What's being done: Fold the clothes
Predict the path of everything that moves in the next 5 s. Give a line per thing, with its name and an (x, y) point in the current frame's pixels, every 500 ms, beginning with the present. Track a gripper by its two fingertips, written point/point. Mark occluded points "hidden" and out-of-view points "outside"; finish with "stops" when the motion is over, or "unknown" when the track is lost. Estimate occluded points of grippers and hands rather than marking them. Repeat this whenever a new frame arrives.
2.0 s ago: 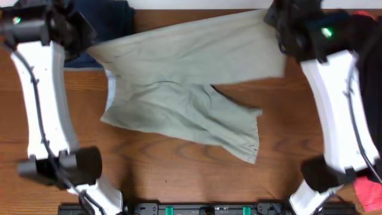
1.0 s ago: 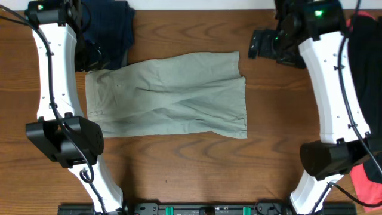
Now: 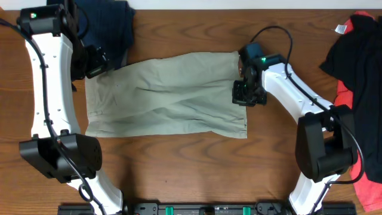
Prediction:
khaki green shorts: (171, 97) (171, 97) (171, 97) (194, 98) (208, 99) stops
robot's left gripper: (77, 88)/(108, 73) (81, 99)/(111, 85) (81, 99)/(111, 85) (81, 99)/(111, 84) (82, 99)/(112, 85) (115, 97)/(138, 92) (144, 132)/(144, 132) (154, 138)/(155, 138) (156, 140)/(156, 140) (145, 149)/(146, 149) (134, 148)/(134, 148)
robot's right gripper: (240, 104)/(240, 104) (238, 111)/(238, 111) (239, 111)/(239, 111) (266, 106)/(266, 106) (298, 97)/(298, 97) (278, 108)/(278, 108) (269, 124)/(269, 124) (265, 130)/(265, 130) (266, 131)/(267, 131) (268, 125)/(271, 127) (268, 128)/(270, 129)

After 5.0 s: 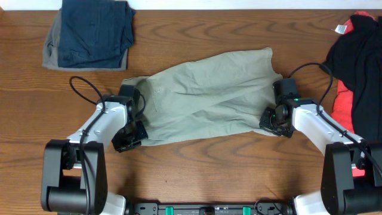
khaki green shorts: (208, 99) (208, 99) (208, 99) (208, 100) (208, 104) (209, 108) (209, 110) (209, 110) (209, 108) (207, 108) (204, 111)
robot's left gripper: (134, 148)/(134, 148) (126, 147)/(127, 146) (156, 129)/(156, 129) (157, 136)/(158, 136) (138, 148)/(138, 148) (119, 142)/(120, 142) (135, 137)/(135, 137) (151, 140)/(151, 140) (150, 144)/(150, 144) (137, 143)/(138, 143) (119, 138)/(137, 130)
robot's right gripper: (268, 128)/(270, 129) (272, 130)/(274, 131) (272, 130)/(273, 131) (272, 131)/(273, 131) (272, 135)/(272, 135) (278, 146)/(278, 146) (283, 112)/(288, 114) (277, 121)/(277, 121) (276, 108)/(276, 108) (282, 105)/(282, 105) (286, 91)/(296, 96)

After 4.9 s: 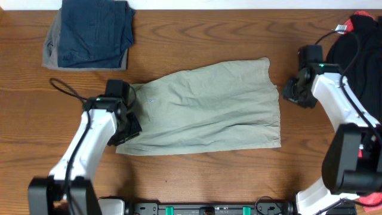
robot's left gripper: (124, 138)/(132, 134) (117, 139)/(143, 126) (131, 131)/(140, 128) (120, 131)/(133, 126) (121, 131)/(133, 126) (127, 128)/(131, 126) (122, 125)/(126, 123) (123, 126)/(125, 125) stops
robot's right gripper: (289, 96)/(297, 100) (271, 88)/(289, 95) (270, 86)/(289, 93) (268, 98)/(288, 106) (268, 99)/(289, 106) (269, 99)/(288, 107) (268, 100)/(288, 108) (279, 90)/(297, 98) (268, 92)/(283, 98) (268, 92)/(274, 95) (271, 94)/(271, 94)

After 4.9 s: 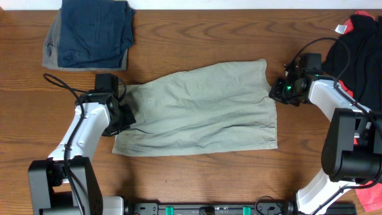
khaki green shorts: (201, 112) (201, 112) (204, 118) (204, 118) (204, 121) (203, 125) (201, 129) (200, 132) stops
robot's left gripper: (123, 126)/(124, 125) (120, 120)/(121, 120) (121, 124)/(122, 123) (121, 124)/(122, 123) (120, 128)/(121, 128) (121, 141)/(122, 140) (117, 151)/(117, 151) (108, 150)/(124, 141) (112, 138)/(121, 133) (141, 124)/(141, 124) (139, 118)/(140, 118)
robot's right gripper: (271, 94)/(271, 94) (276, 87)/(276, 87) (283, 84)/(283, 84) (282, 88)/(282, 88) (289, 94)/(289, 94) (294, 121)/(294, 121) (289, 144)/(289, 144) (284, 151)/(286, 152) (277, 135)/(291, 144) (261, 115)/(261, 115) (255, 118)/(255, 118)

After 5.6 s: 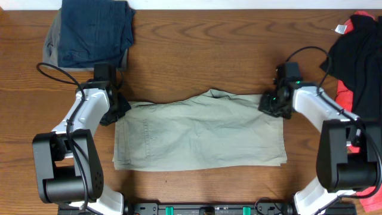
khaki green shorts: (201, 133) (201, 132) (201, 132) (201, 132) (203, 132) (211, 131) (211, 131) (211, 131) (211, 131) (211, 131) (217, 130)
robot's left gripper: (115, 115)/(116, 114) (128, 100)/(128, 99) (179, 107)/(180, 106) (178, 111)/(178, 111) (155, 104)/(155, 103) (126, 89)/(130, 87) (112, 111)/(141, 101) (120, 118)/(139, 111) (145, 137)/(146, 137) (140, 139)/(141, 139) (124, 137)/(128, 135)
robot's right gripper: (268, 110)/(268, 110) (258, 90)/(258, 90) (212, 97)/(213, 97) (222, 105)/(222, 105) (235, 103)/(235, 103) (272, 94)/(272, 94) (253, 91)/(282, 98) (261, 101)/(271, 103) (251, 137)/(251, 137) (254, 151)/(254, 151) (261, 147)/(261, 147)

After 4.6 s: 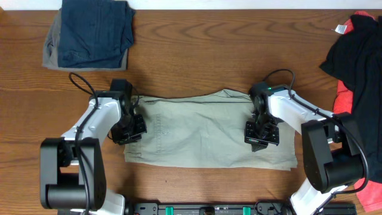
khaki green shorts: (211, 131) (218, 130) (222, 128) (224, 126) (224, 126) (224, 126) (224, 126) (216, 124) (176, 116) (186, 115) (199, 115)
robot's left gripper: (137, 140)/(139, 139) (120, 138)/(125, 135) (120, 140)/(142, 127) (125, 139)/(148, 126) (133, 139)/(153, 127) (140, 139)/(158, 129) (159, 135)/(160, 135) (137, 135)/(138, 135) (107, 96)/(108, 96) (149, 80)/(150, 80) (188, 95)/(189, 95)
robot's right gripper: (254, 150)/(254, 150) (263, 146)/(263, 146) (278, 122)/(278, 122) (269, 99)/(297, 109) stops

